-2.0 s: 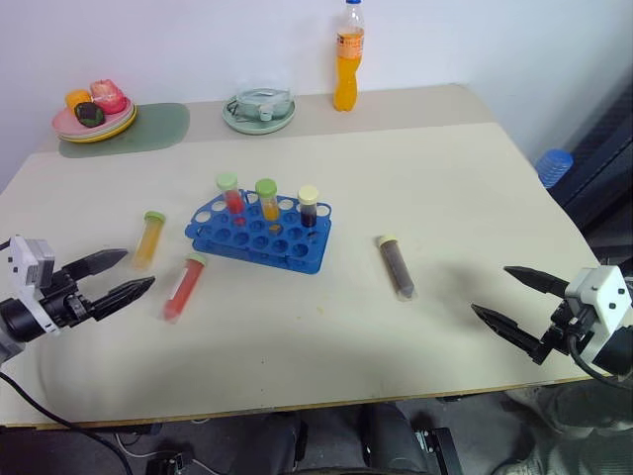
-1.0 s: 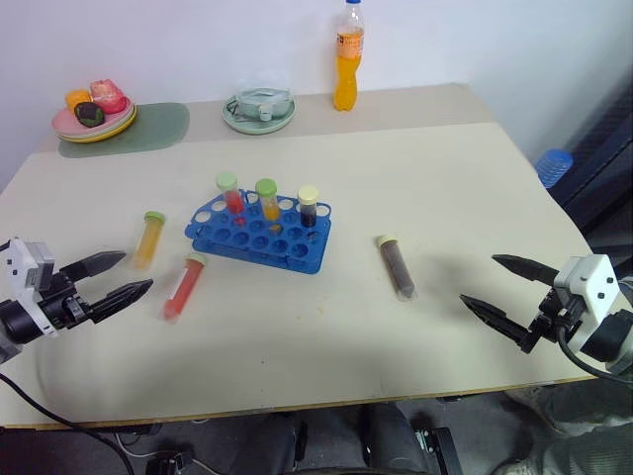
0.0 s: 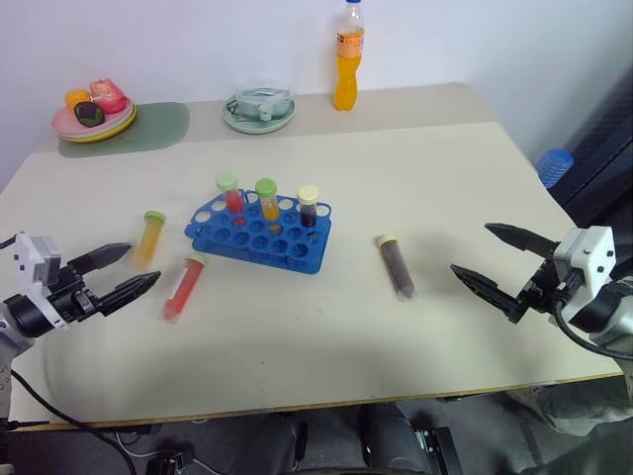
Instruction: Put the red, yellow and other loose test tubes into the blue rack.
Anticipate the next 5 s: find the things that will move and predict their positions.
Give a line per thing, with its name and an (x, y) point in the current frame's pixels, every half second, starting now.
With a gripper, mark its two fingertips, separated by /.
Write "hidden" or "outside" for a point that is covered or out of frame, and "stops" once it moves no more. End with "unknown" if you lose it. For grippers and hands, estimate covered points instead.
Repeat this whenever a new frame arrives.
dark liquid test tube with cream cap: (397, 267) (397, 267) (397, 267) (397, 267) (407, 263) (375, 248) (310, 204) (283, 204) (280, 224) (279, 229) (279, 233)
yellow liquid test tube with green cap: (148, 240) (146, 240) (146, 240) (146, 240) (143, 242) (136, 245) (137, 244) (136, 245) (136, 245) (132, 248) (130, 249)
red liquid test tube with pale green cap: (184, 288) (182, 288) (182, 288) (182, 288) (180, 289) (172, 294) (174, 292) (171, 294) (171, 294) (169, 296) (167, 298)
left gripper: (132, 245)/(161, 273) (211, 252)/(226, 294) (225, 256)/(239, 300) (234, 262)/(248, 308) (232, 264)/(249, 309) (221, 244)/(243, 281) (194, 234)/(222, 261) (173, 224)/(206, 248) (168, 224)/(203, 247) (166, 222)/(202, 246) (166, 220)/(204, 242)
right gripper: (485, 225)/(450, 265) (467, 235)/(434, 255) (425, 241)/(402, 253) (381, 253)/(370, 258) (402, 246)/(392, 259) (367, 232)/(353, 246) (316, 185)/(292, 202) (291, 184)/(265, 195) (285, 206)/(263, 217) (284, 212)/(262, 223) (283, 215)/(261, 231)

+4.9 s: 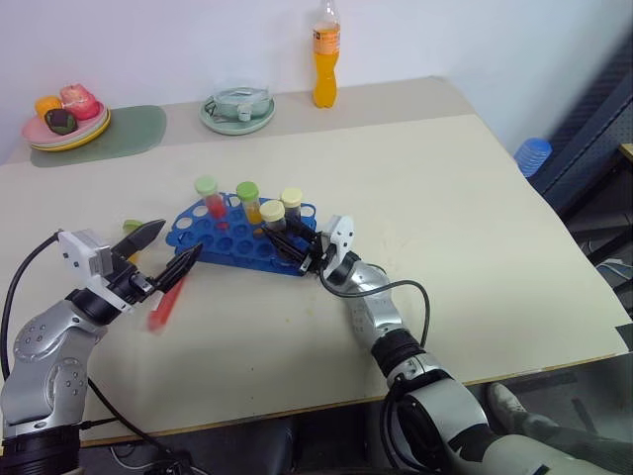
dark liquid test tube with cream cap: (278, 232) (282, 240) (285, 239) (292, 238) (294, 237) (287, 239) (287, 239) (288, 238) (288, 238) (282, 240) (289, 239)
yellow liquid test tube with green cap: (130, 249) (130, 249) (133, 247) (142, 243) (143, 242) (139, 246) (141, 246) (141, 245) (145, 245) (126, 238) (161, 207)
red liquid test tube with pale green cap: (167, 298) (167, 298) (170, 295) (178, 290) (180, 289) (173, 293) (173, 293) (173, 293) (174, 292) (168, 296) (174, 292)
left gripper: (165, 221)/(203, 242) (169, 220)/(207, 241) (168, 244)/(209, 258) (160, 225)/(171, 230) (133, 205)/(141, 214) (134, 218)/(162, 231) (138, 222)/(170, 236) (139, 222)/(171, 236) (146, 229)/(163, 233) (127, 225)/(139, 229) (153, 193)/(176, 195)
right gripper: (283, 216)/(261, 227) (284, 212)/(262, 250) (325, 230)/(308, 270) (355, 225)/(340, 269) (359, 221)/(343, 265) (357, 219)/(340, 263) (355, 224)/(341, 271) (346, 215)/(334, 268) (343, 210)/(332, 265) (343, 207)/(331, 263) (348, 209)/(337, 262)

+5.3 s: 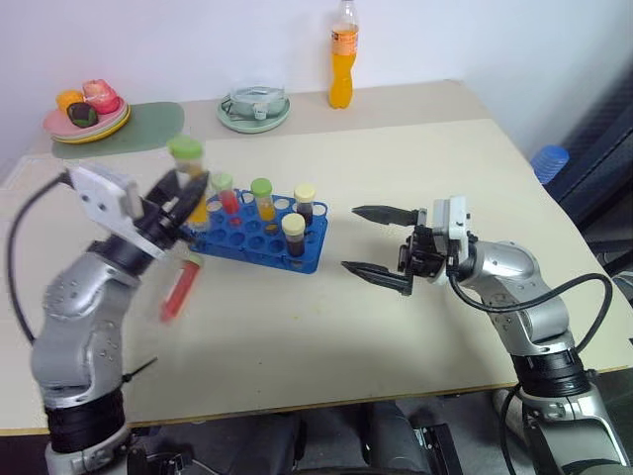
yellow liquid test tube with green cap: (192, 185) (235, 208) (252, 220) (260, 223) (256, 226) (253, 230) (251, 231) stops
red liquid test tube with pale green cap: (180, 289) (182, 288) hidden (182, 288) (182, 288) (182, 288) (179, 289) (178, 290) (177, 291) (175, 287) (162, 238)
left gripper: (177, 169)/(209, 171) (223, 194)/(249, 200) (239, 206)/(264, 211) (239, 202)/(266, 209) (210, 193)/(245, 204) (182, 184)/(224, 199) (174, 236)/(198, 243) (179, 259)/(199, 269) (174, 259)/(204, 277) (180, 265)/(192, 270) (154, 219)/(176, 219)
right gripper: (352, 210)/(341, 262) (364, 211)/(350, 262) (368, 210)/(353, 261) (367, 209)/(352, 260) (366, 208)/(351, 259) (365, 208)/(349, 258) (358, 208)/(342, 259) (358, 210)/(341, 260) stops

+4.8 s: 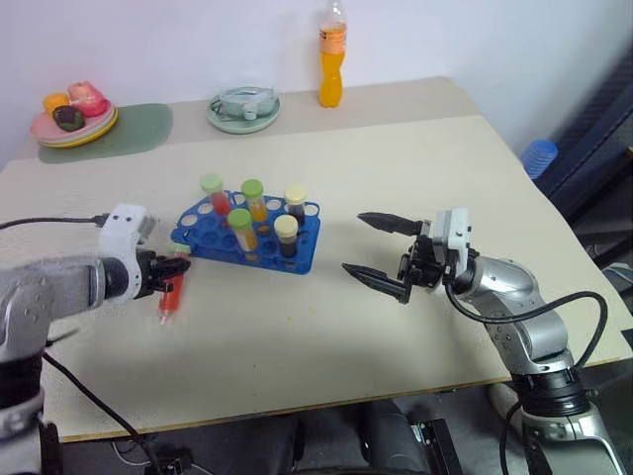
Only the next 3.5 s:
red liquid test tube with pale green cap: (174, 283) (143, 170) (193, 190) (205, 211) (213, 209) (216, 216) (215, 224) (216, 224)
left gripper: (179, 261)/(191, 263) (118, 156)/(153, 151) (174, 177)/(203, 174) (187, 198)/(214, 195) (198, 196)/(223, 197) (202, 204)/(226, 206) (199, 203)/(245, 225) (202, 239)/(239, 264)
right gripper: (357, 216)/(342, 264) (352, 212)/(339, 261) (363, 216)/(347, 264) (368, 218)/(353, 266) (376, 222)/(361, 269) (377, 219)/(362, 267) (376, 215)/(361, 263) (381, 218)/(365, 264)

